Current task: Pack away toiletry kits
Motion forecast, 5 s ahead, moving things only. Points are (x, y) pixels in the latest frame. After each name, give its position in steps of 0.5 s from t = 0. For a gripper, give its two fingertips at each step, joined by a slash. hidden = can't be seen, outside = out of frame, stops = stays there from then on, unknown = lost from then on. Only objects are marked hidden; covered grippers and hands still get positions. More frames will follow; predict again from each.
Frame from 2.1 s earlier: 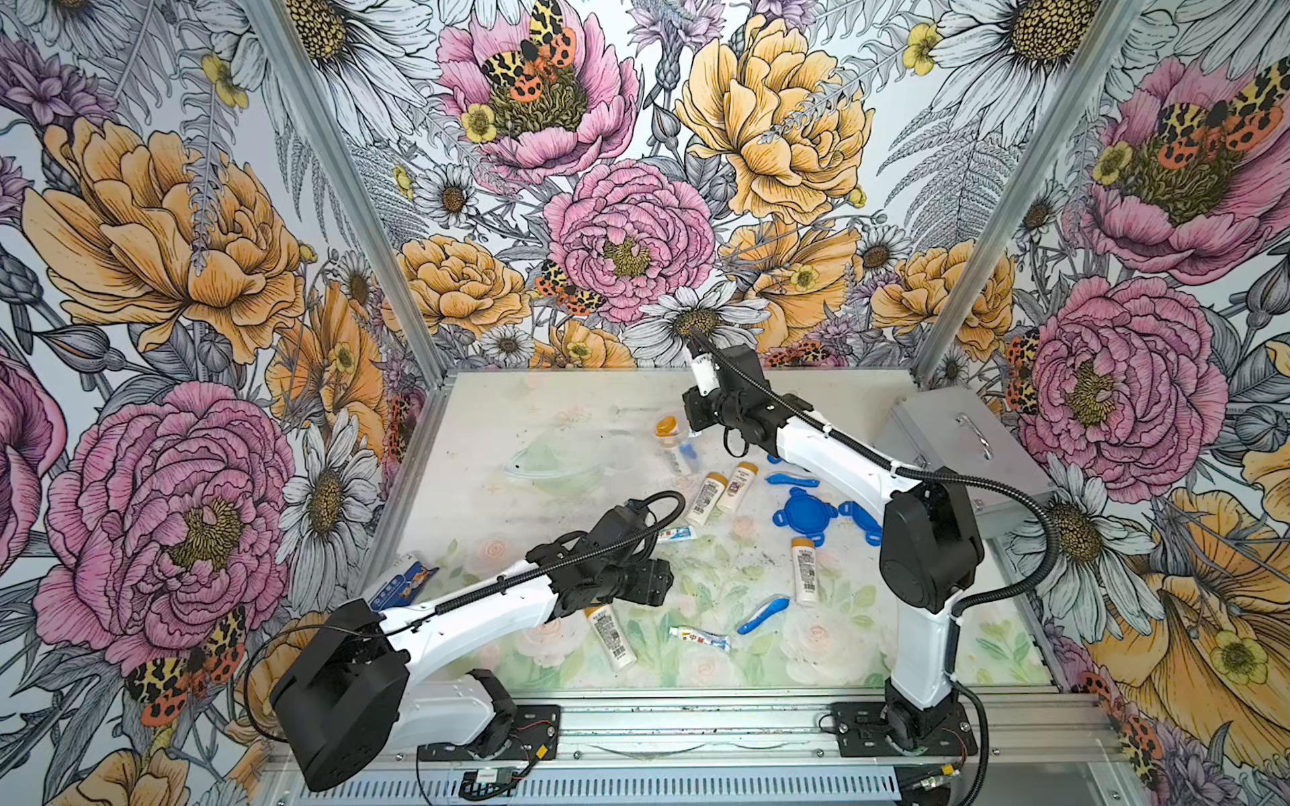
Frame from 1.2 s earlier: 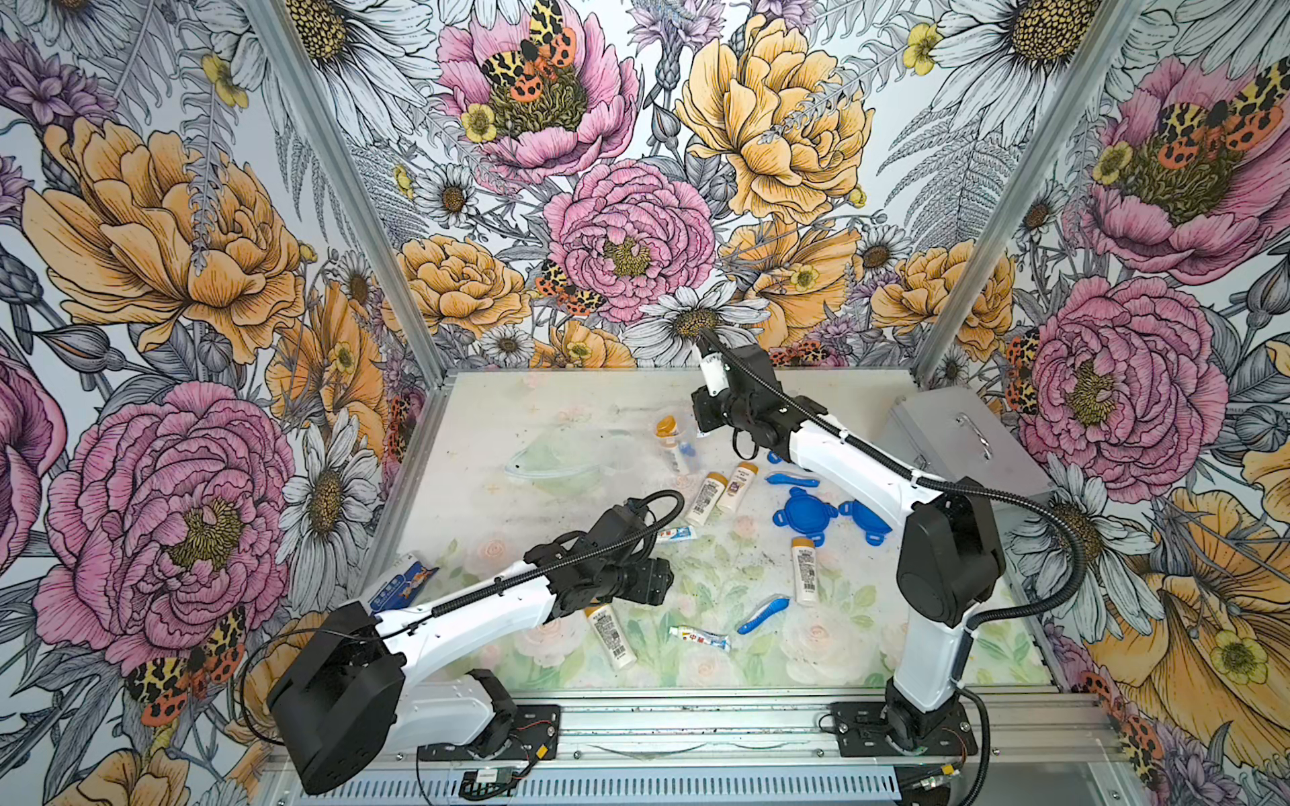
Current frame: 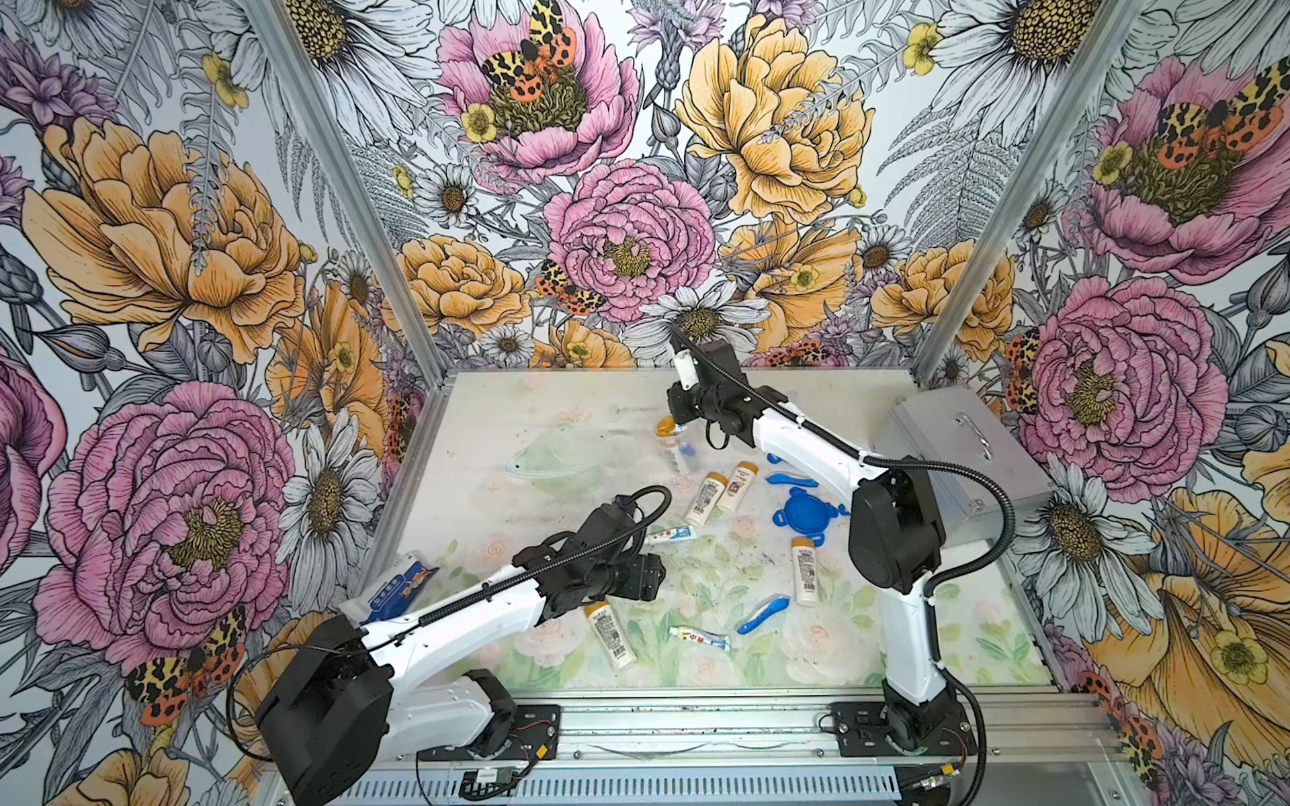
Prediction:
blue clip-on lid: (806, 514) (806, 514) (806, 514) (806, 514) (806, 514) (806, 514) (800, 510) (789, 504) (779, 501) stops
robot's left gripper: (624, 567)/(663, 574) (623, 567)/(663, 574) (623, 568)/(663, 575) (638, 577)/(681, 592) (644, 563)/(693, 580) (650, 543)/(696, 557) (649, 537)/(694, 549) (646, 540)/(690, 551) (639, 524)/(685, 532) (679, 448)/(729, 446) (678, 451)/(729, 447)
robot's right gripper: (673, 390)/(677, 389) (683, 394)/(687, 392) (678, 404)/(694, 398) (715, 432)/(748, 421) (782, 512)/(827, 510) (794, 521)/(842, 525) (774, 514)/(820, 515) (759, 504)/(805, 501) (756, 508)/(801, 504) (757, 514)/(799, 512) (774, 518)/(817, 516)

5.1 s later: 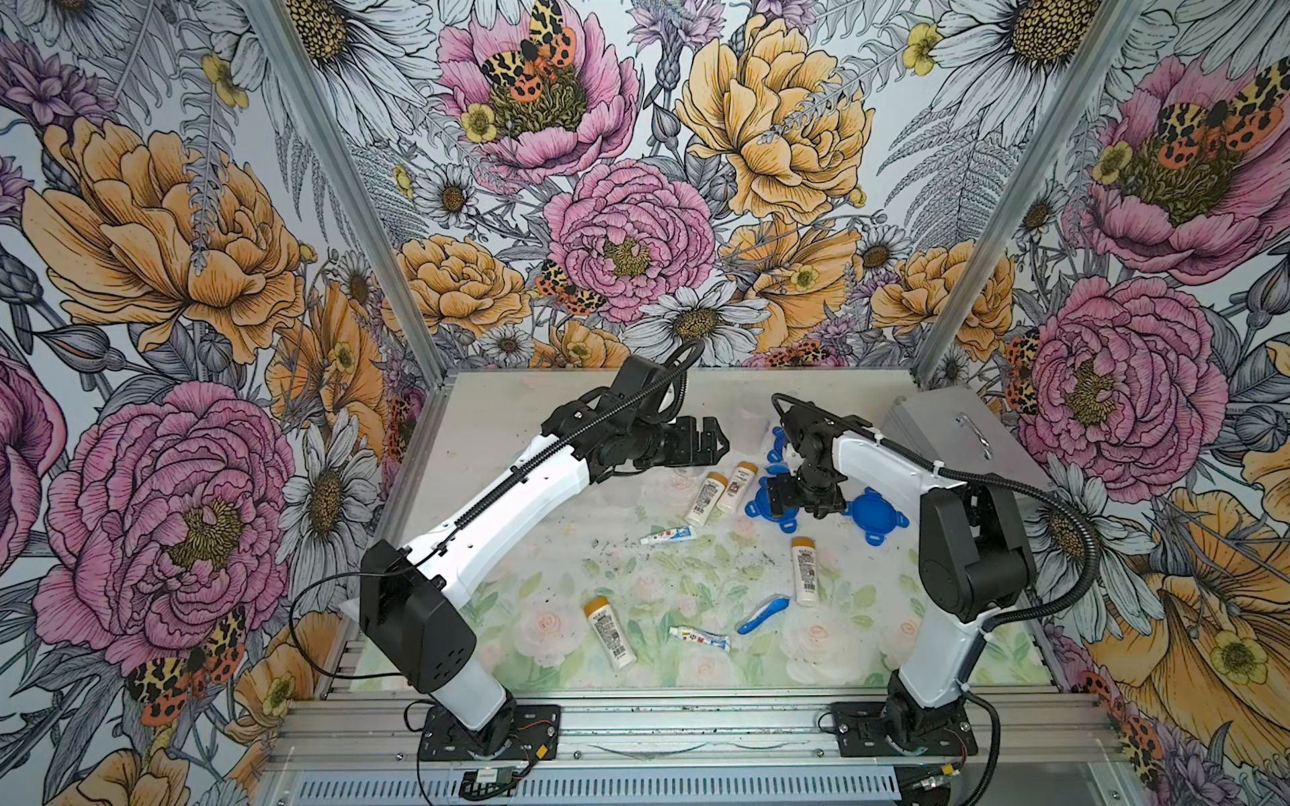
blue clip-on lid: (778, 502) (776, 498) (776, 498) (776, 500) (768, 499) (739, 457) (715, 428) (700, 418) (687, 412) stops
robot's left gripper: (677, 451)/(727, 447) (678, 451)/(728, 445) (671, 451)/(720, 443) (664, 454)/(712, 445) (652, 453)/(700, 443) (621, 448)/(668, 434) (611, 447)/(658, 431) (605, 444)/(653, 428) stops
robot's right gripper: (774, 514)/(817, 511) (777, 524)/(807, 519) (778, 521)/(799, 517) (780, 520)/(795, 517) (779, 527)/(795, 523) (760, 510)/(775, 506) (712, 432)/(728, 429) (692, 427)/(707, 424) (689, 431)/(705, 428) (689, 436)/(705, 435) (688, 441)/(703, 440)

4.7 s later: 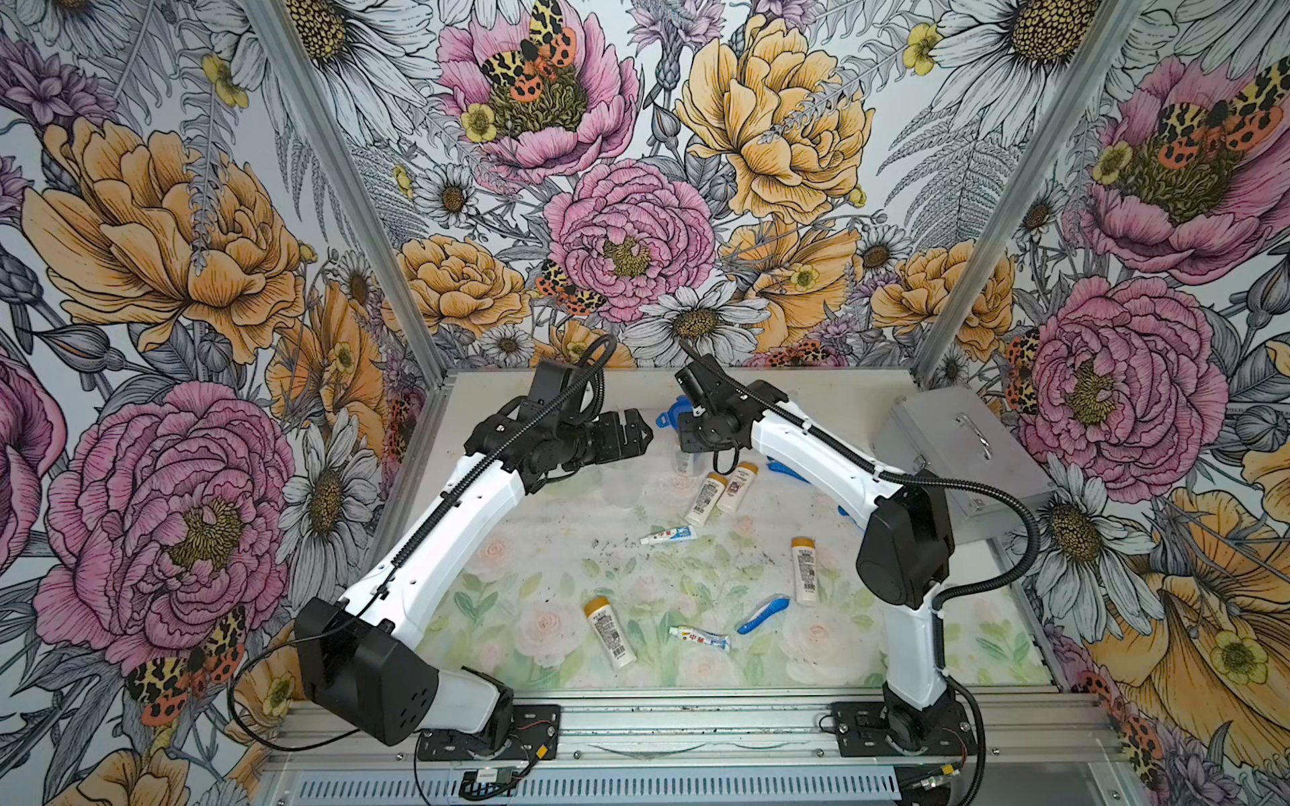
robot's left gripper: (602, 447)/(650, 435) (601, 448)/(650, 436) (610, 441)/(658, 430) (650, 409)/(689, 400) (665, 417)/(699, 411) stops
robot's right gripper: (689, 437)/(704, 435) (688, 442)/(704, 441) (680, 450)/(712, 447) (710, 430)/(744, 431) (710, 401)/(737, 405) (704, 396)/(731, 400) (695, 391)/(721, 392) (692, 401)/(717, 402) (698, 413)/(723, 413) stops

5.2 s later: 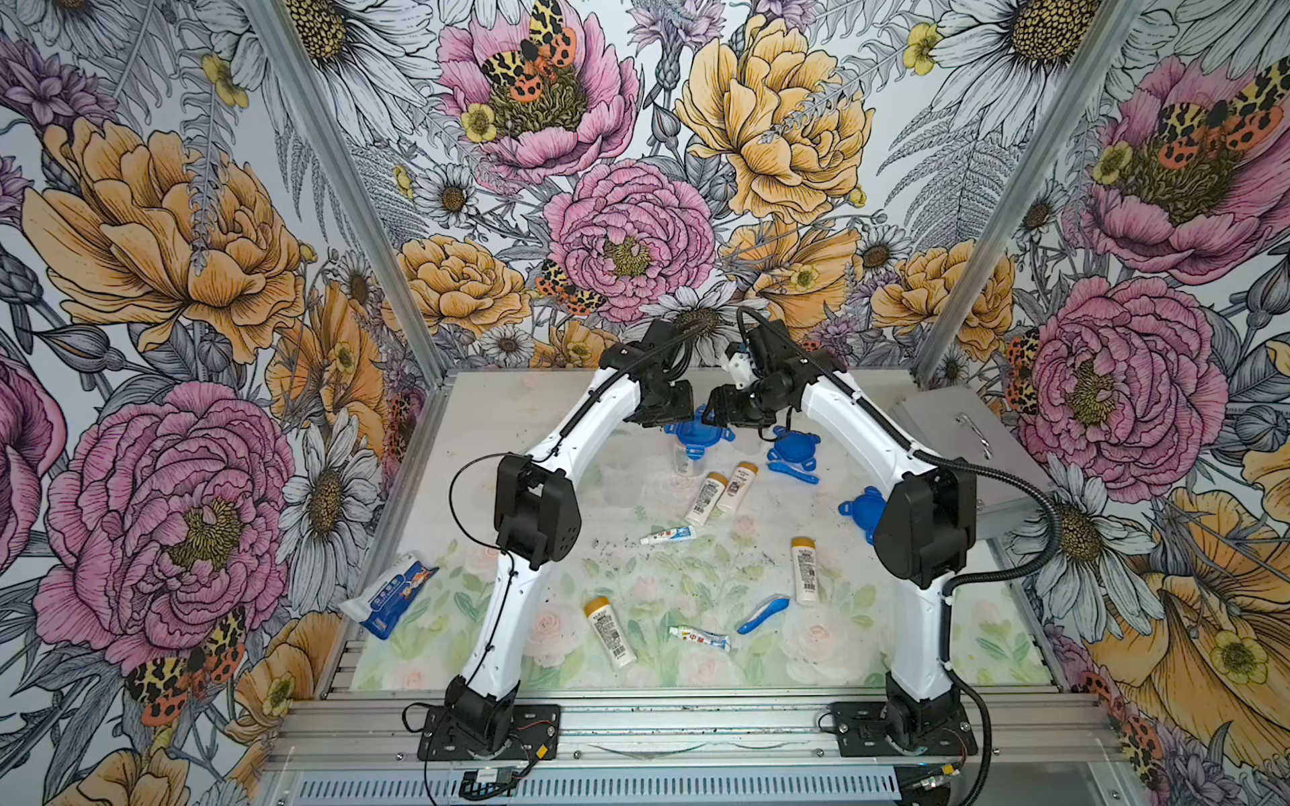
robot's right gripper: (703, 420)/(730, 421) (712, 446)/(737, 448) (712, 452)/(734, 453) (710, 445)/(729, 447) (709, 446)/(728, 449) (712, 457)/(734, 460) (719, 447)/(741, 450) (714, 427)/(735, 431) (710, 427)/(730, 430) (701, 424)/(720, 428) (700, 424)/(719, 427)

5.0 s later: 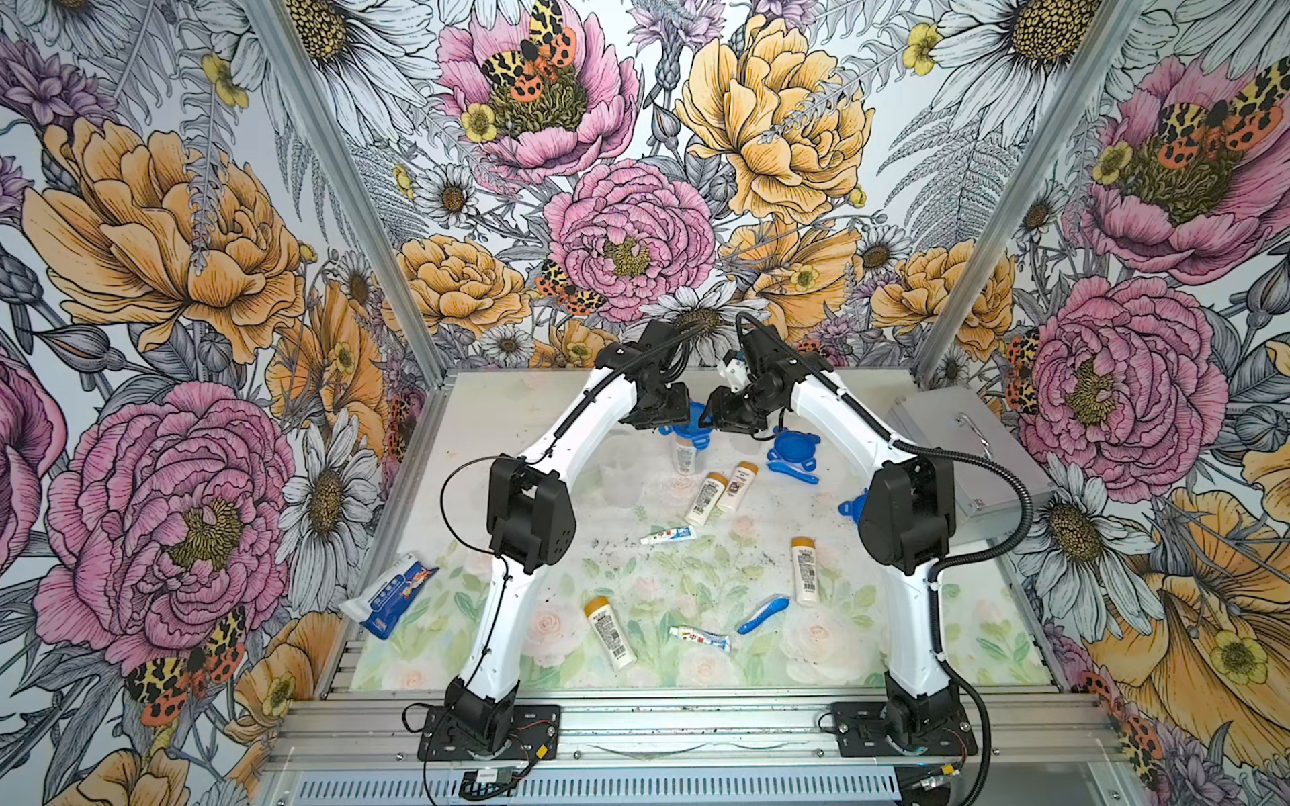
robot's left gripper: (660, 423)/(687, 419) (653, 422)/(682, 417) (667, 421)/(692, 416) (668, 426)/(691, 422) (669, 424)/(692, 419) (669, 422)/(694, 415) (674, 420)/(698, 411) (672, 421)/(696, 410) (671, 408)/(672, 407) (675, 400)/(676, 400) (675, 419)/(676, 419)

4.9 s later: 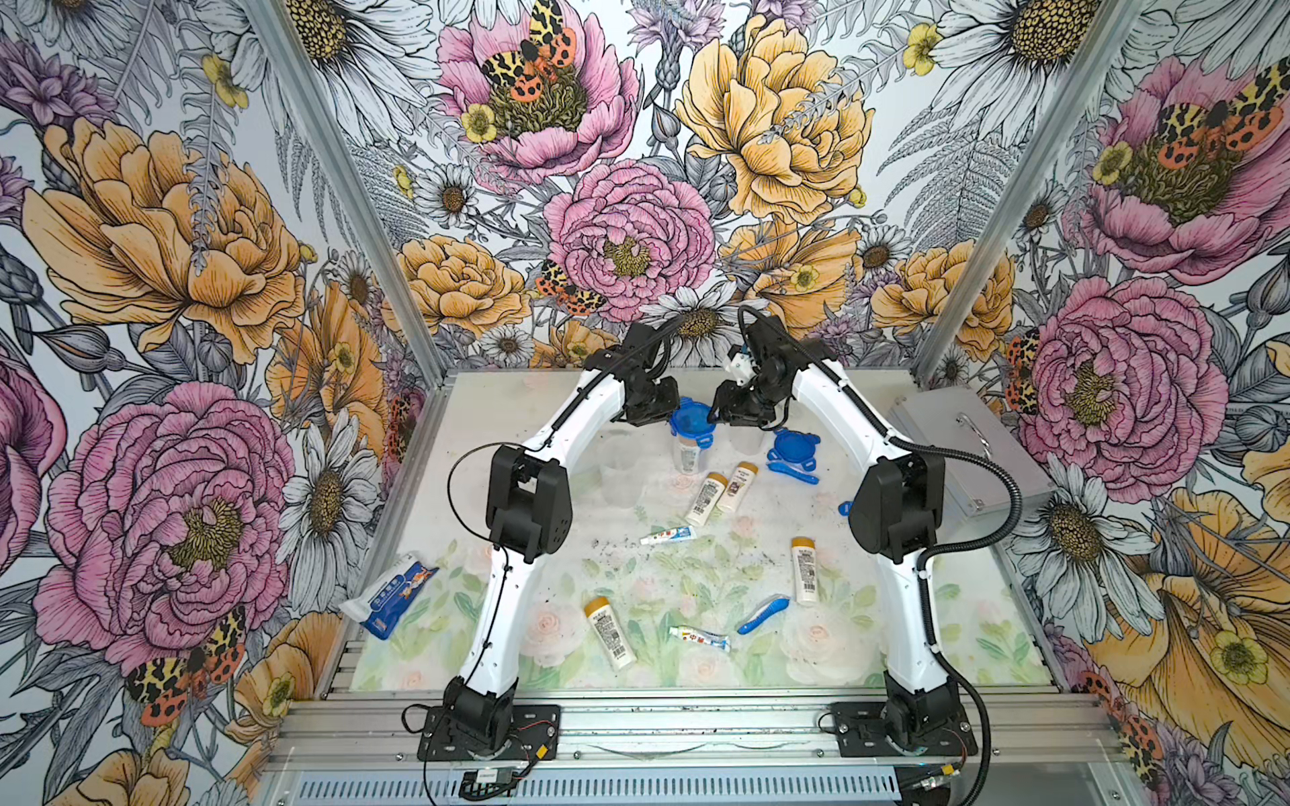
robot's left gripper: (674, 415)/(675, 415) (681, 439)/(681, 438) (653, 427)/(668, 422) (667, 403)/(685, 399) (673, 414)/(692, 410) (675, 421)/(694, 417) (676, 422)/(698, 417) (676, 423)/(699, 416) (677, 427)/(699, 420) (653, 428)/(697, 417) (675, 418)/(723, 417)
robot's right gripper: (709, 419)/(730, 422) (704, 411)/(724, 414) (707, 415)/(728, 418) (707, 429)/(726, 432) (704, 435)/(723, 438) (702, 433)/(721, 437) (702, 428)/(721, 433) (698, 429)/(716, 435) (697, 427)/(716, 433) (695, 427)/(719, 433) (721, 439)/(753, 446)

